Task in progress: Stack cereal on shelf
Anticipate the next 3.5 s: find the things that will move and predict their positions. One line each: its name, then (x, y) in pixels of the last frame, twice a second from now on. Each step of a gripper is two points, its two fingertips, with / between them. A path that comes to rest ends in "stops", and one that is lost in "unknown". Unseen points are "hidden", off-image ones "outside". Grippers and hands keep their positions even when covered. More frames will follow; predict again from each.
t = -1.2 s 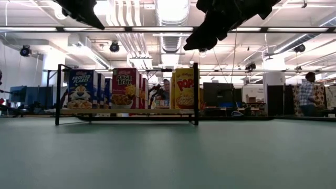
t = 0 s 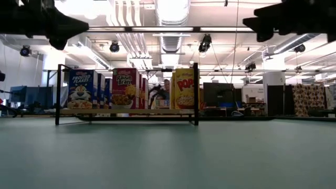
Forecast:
robot's left gripper: (89, 28)/(89, 26) (88, 39)/(87, 38) (89, 44)/(88, 43) stops
robot's right gripper: (252, 12)/(242, 20) (270, 18)/(260, 25) (276, 20)/(263, 27) (276, 44)/(263, 49) (275, 52)/(262, 58) stops

